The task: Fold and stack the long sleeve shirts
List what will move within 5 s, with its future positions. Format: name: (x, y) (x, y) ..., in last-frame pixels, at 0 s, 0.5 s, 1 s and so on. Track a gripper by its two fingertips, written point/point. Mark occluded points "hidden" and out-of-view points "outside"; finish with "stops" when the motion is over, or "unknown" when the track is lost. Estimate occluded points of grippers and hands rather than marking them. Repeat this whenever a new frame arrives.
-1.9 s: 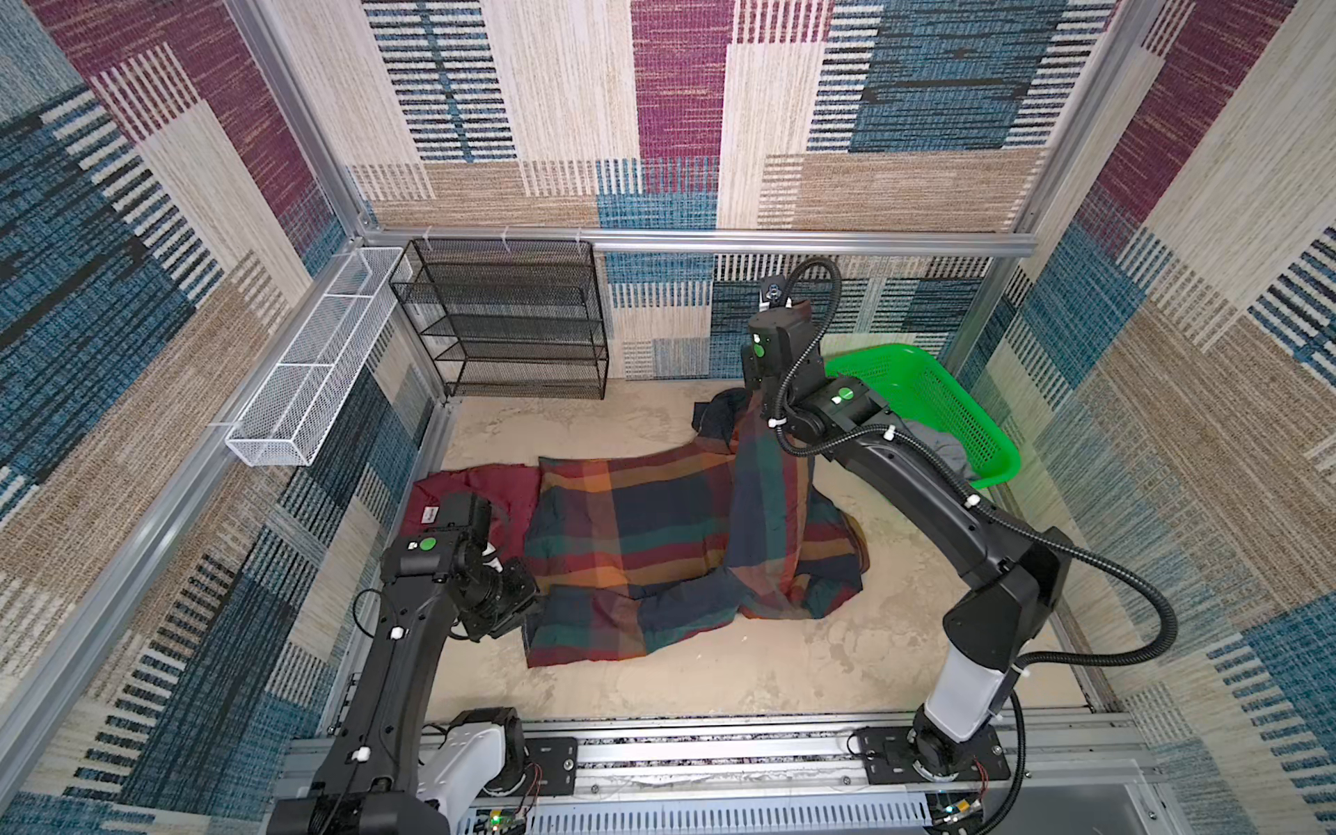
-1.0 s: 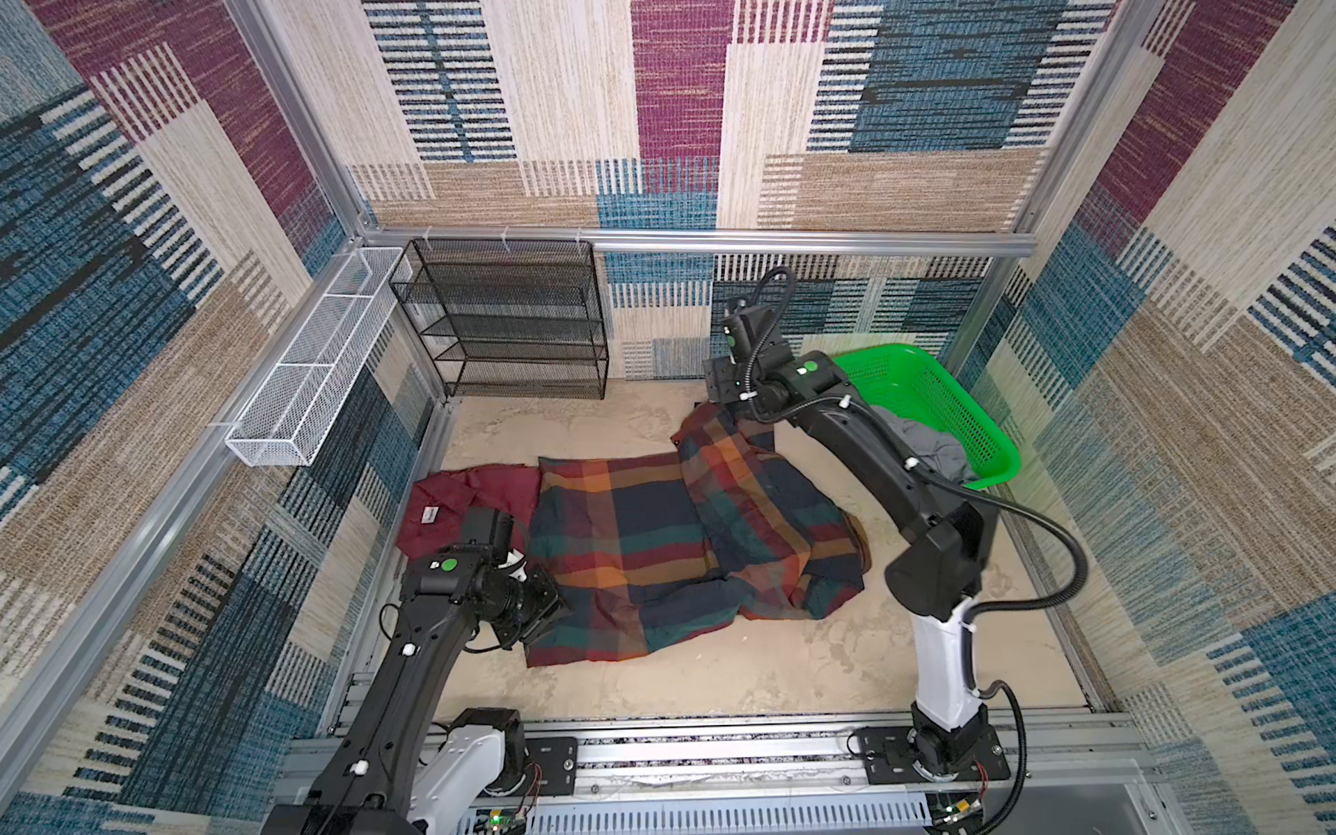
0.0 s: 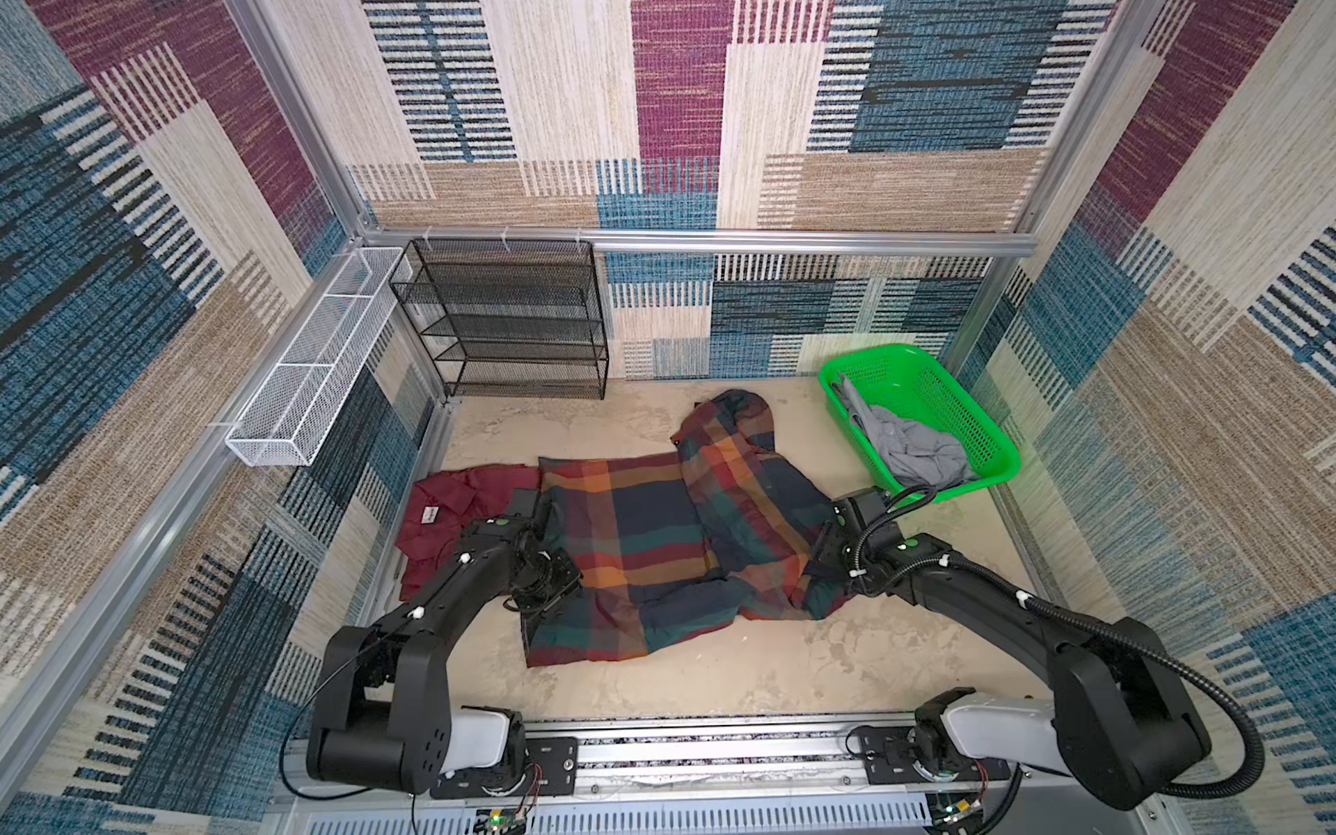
plaid long sleeve shirt: (691, 541) (704, 545) (706, 545) (707, 546) (719, 551) stops
robot's left gripper: (567, 609)/(582, 597) (569, 611)/(583, 600) (562, 589)/(577, 579) (558, 576)/(573, 566) (564, 589)/(579, 579) (588, 580)/(603, 570) (579, 532)/(605, 519) (531, 538)/(584, 521) (506, 541)/(563, 525) (493, 543)/(552, 526) (463, 565)/(526, 545)
robot's right gripper: (817, 542)/(853, 560) (841, 551)/(880, 576) (858, 548)/(897, 571) (831, 561)/(860, 577) (853, 571)/(882, 591) (846, 561)/(874, 580) (788, 457)/(825, 466) (753, 425)/(780, 426) (766, 431)/(766, 431) (770, 418)/(771, 419) (760, 464)/(761, 464)

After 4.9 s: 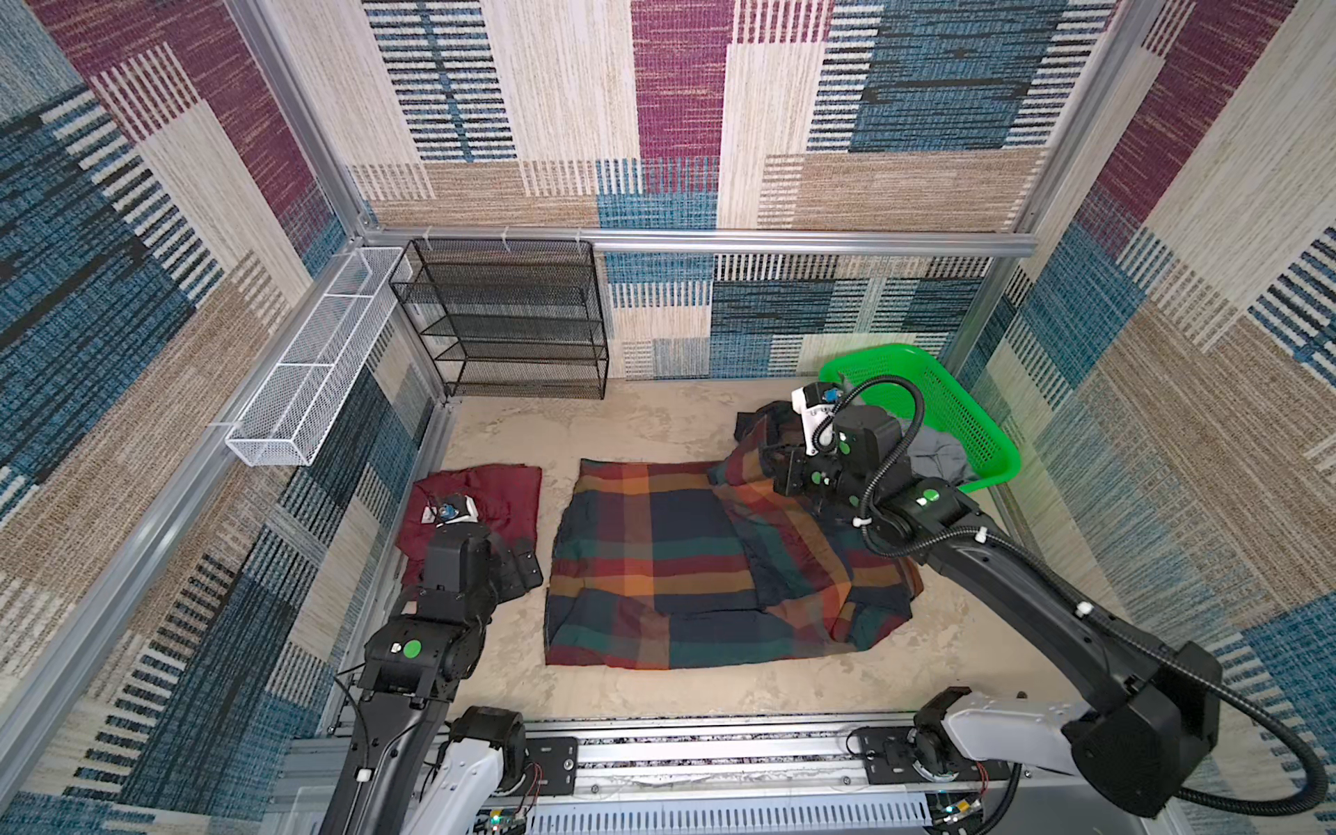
robot's left gripper: (463, 565)/(526, 545) (464, 561)/(527, 542) (463, 560)/(526, 542) (462, 560)/(525, 541) (459, 559)/(523, 541) (456, 560)/(521, 541) (463, 560)/(528, 543) (513, 566)/(570, 553) (570, 592)/(612, 577) (619, 609)/(665, 596) (607, 600)/(657, 589)
robot's right gripper: (763, 453)/(763, 453) (788, 453)/(789, 452) (732, 374)/(732, 374) (751, 420)/(752, 419) (761, 424)/(762, 424) (722, 540)/(722, 540) (685, 612)/(686, 612) (651, 641)/(680, 632) (679, 660)/(707, 644) (742, 582)/(777, 580) (713, 614)/(742, 612)

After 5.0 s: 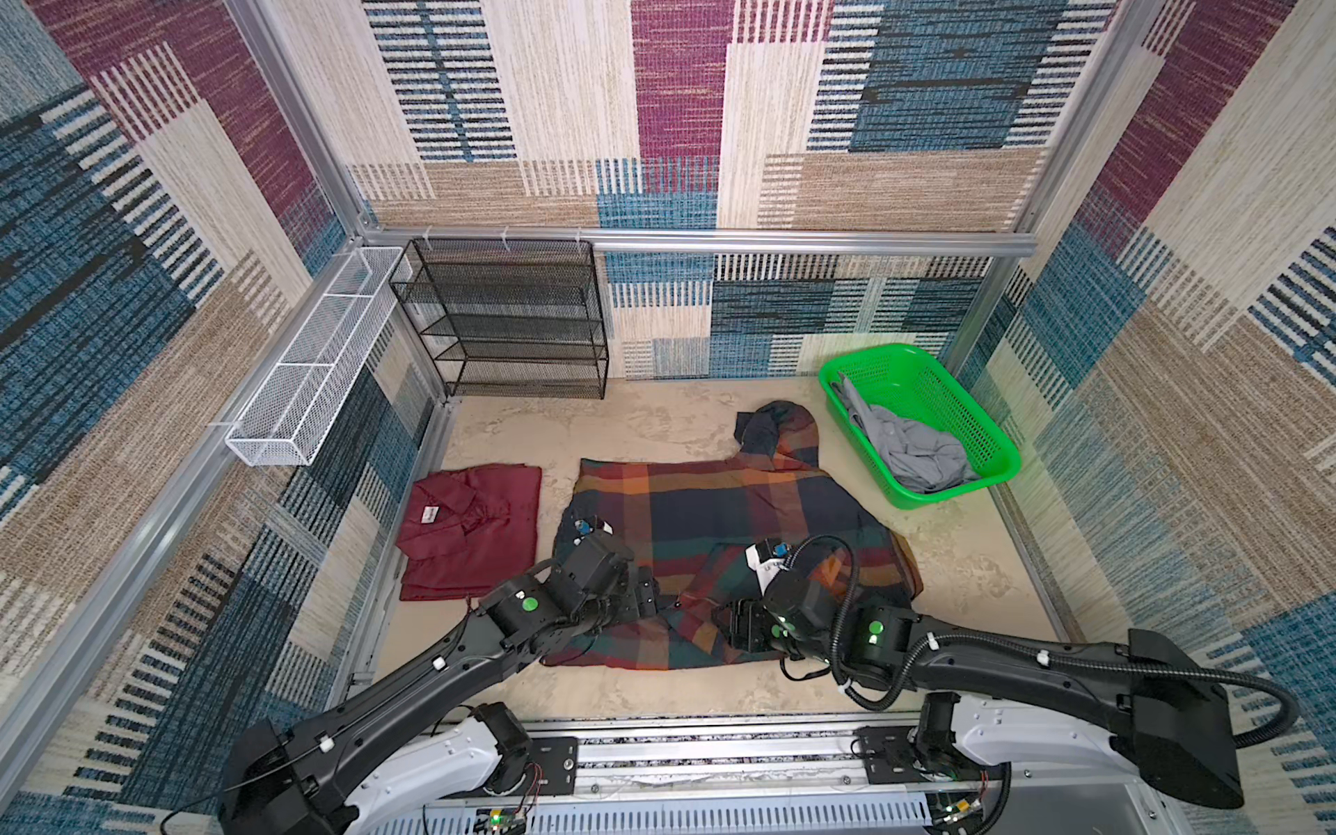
robot's left gripper: (607, 600)/(657, 589) (589, 610)/(639, 598) (582, 609)/(633, 597) (583, 616)/(633, 605) (578, 633)/(627, 618) (608, 678)/(657, 662) (657, 685)/(692, 675) (666, 684)/(676, 681) (651, 656)/(653, 656) (663, 653)/(665, 653) (656, 656)/(678, 650)
robot's right gripper: (713, 614)/(742, 612) (702, 622)/(729, 624) (690, 607)/(713, 606) (701, 633)/(727, 631) (646, 647)/(667, 637) (711, 570)/(738, 563) (749, 551)/(778, 547) (754, 556)/(782, 553) (732, 623)/(754, 614) (697, 654)/(717, 646) (696, 656)/(714, 651)

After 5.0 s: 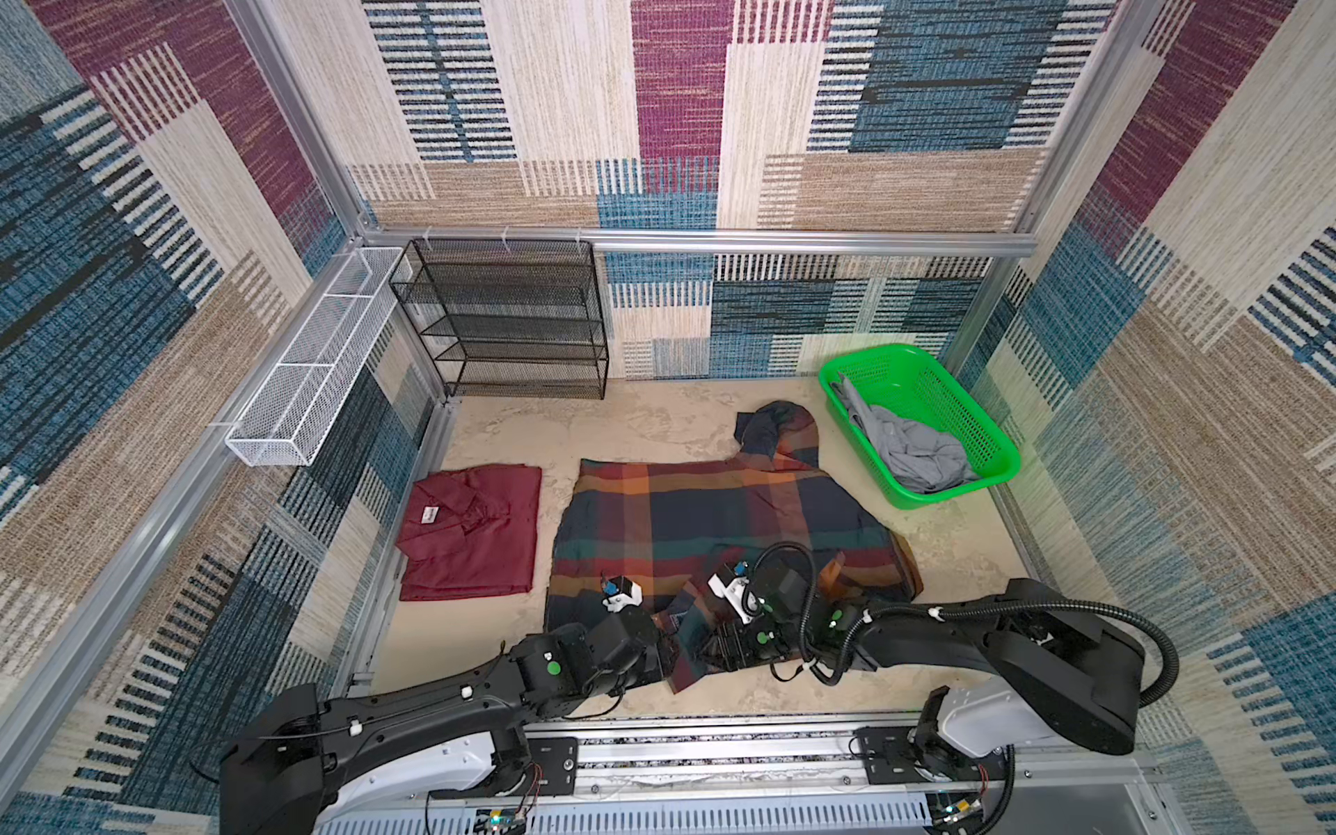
robot's left gripper: (656, 656)/(678, 650) (642, 686)/(678, 677) (667, 681)/(682, 675) (673, 661)/(674, 660) (637, 546)/(638, 545) (649, 390)/(650, 390) (674, 400)/(675, 400) (647, 507)/(648, 508) (672, 438)/(672, 439) (709, 401)/(709, 401) (722, 396)/(722, 396)
robot's right gripper: (696, 656)/(714, 651) (694, 655)/(710, 651) (690, 655)/(704, 652) (689, 653)/(704, 651) (747, 537)/(780, 538) (784, 590)/(815, 602) (799, 549)/(834, 561) (801, 600)/(837, 617) (779, 566)/(810, 568) (774, 568)/(794, 561) (724, 609)/(746, 602)

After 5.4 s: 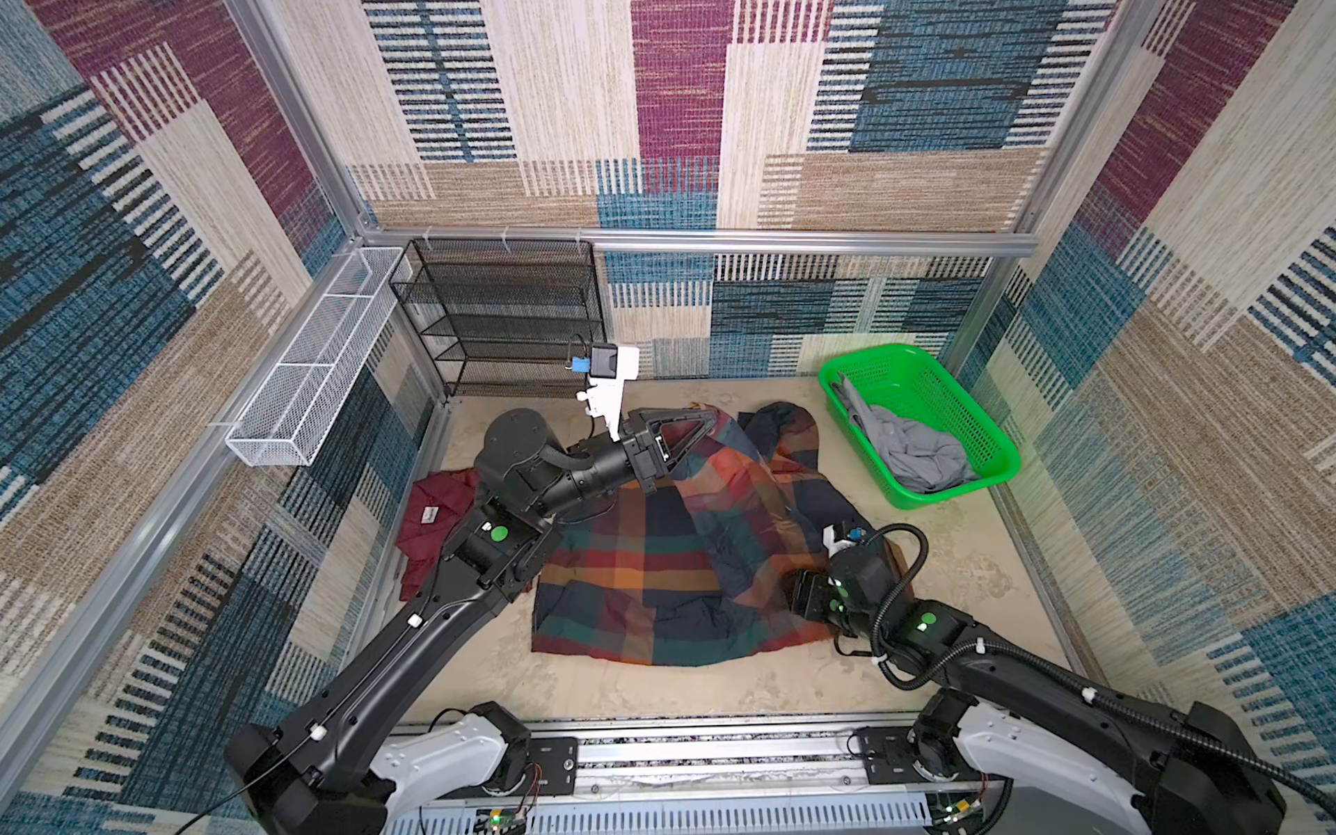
robot's left gripper: (714, 415)/(714, 416) (703, 458)/(704, 459) (707, 445)/(708, 445) (705, 445)/(705, 446) (700, 447)/(700, 448) (698, 444)/(699, 444) (685, 494)/(685, 495) (645, 568)/(645, 569) (637, 612)/(638, 612) (626, 624)/(627, 624) (604, 620)/(605, 619)
robot's right gripper: (782, 582)/(812, 588) (812, 569)/(846, 579) (802, 578)/(825, 582) (822, 569)/(825, 569) (811, 574)/(842, 582) (814, 585)/(827, 588) (844, 568)/(844, 568) (872, 590)/(873, 590) (874, 589)/(875, 589) (868, 568)/(889, 589) (817, 546)/(844, 560)

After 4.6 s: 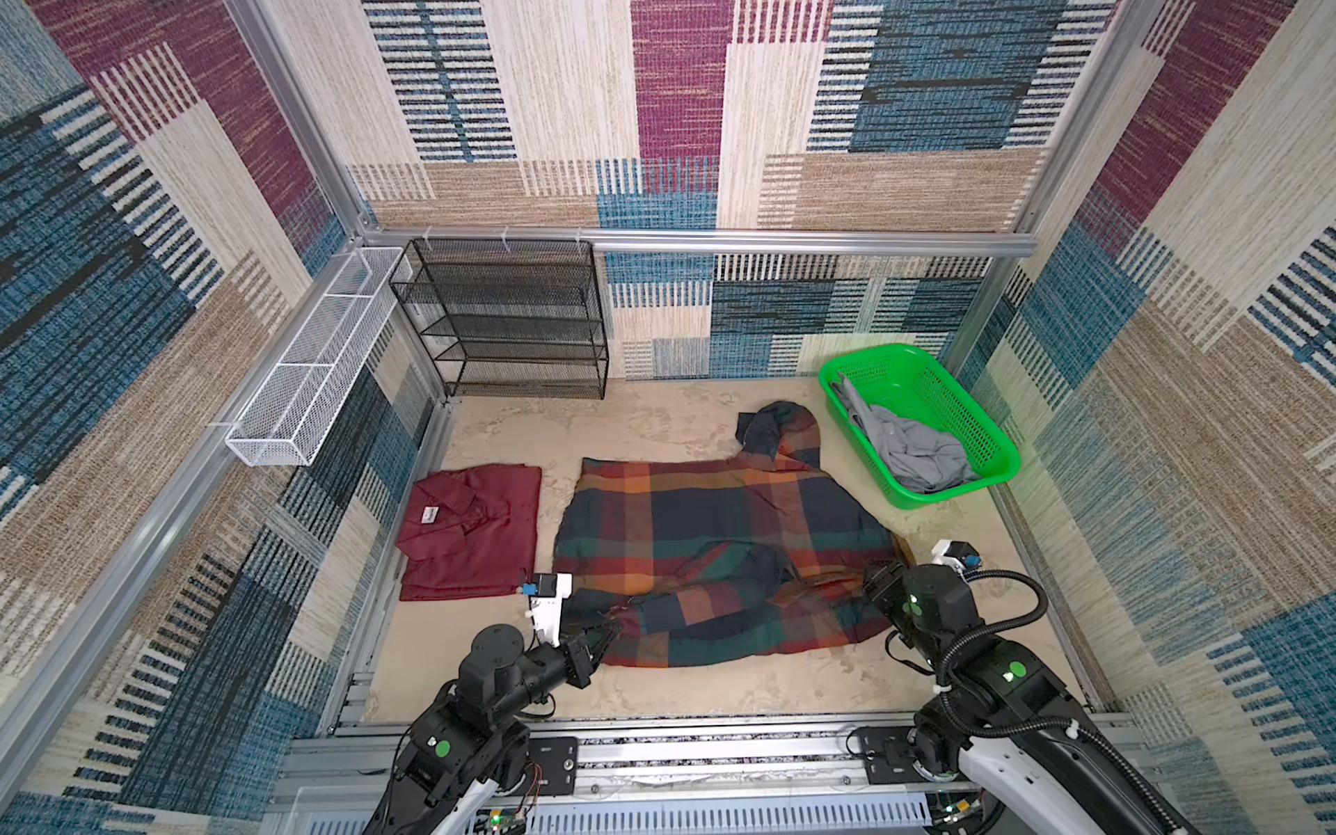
robot's left gripper: (619, 624)/(620, 624) (603, 621)/(604, 621) (586, 620)/(587, 620) (564, 622)/(574, 618) (544, 607)/(568, 598) (609, 595)/(632, 585) (615, 609)/(638, 600) (634, 603)/(656, 592) (613, 635)/(637, 621) (589, 617)/(617, 601) (606, 578)/(634, 566)
robot's right gripper: (868, 563)/(890, 584) (808, 538)/(835, 551) (766, 562)/(794, 569) (764, 598)/(792, 604) (766, 574)/(795, 583) (804, 564)/(836, 578) (841, 588)/(868, 611) (825, 553)/(854, 573) (823, 579)/(851, 604) (827, 567)/(855, 594) (836, 566)/(867, 592)

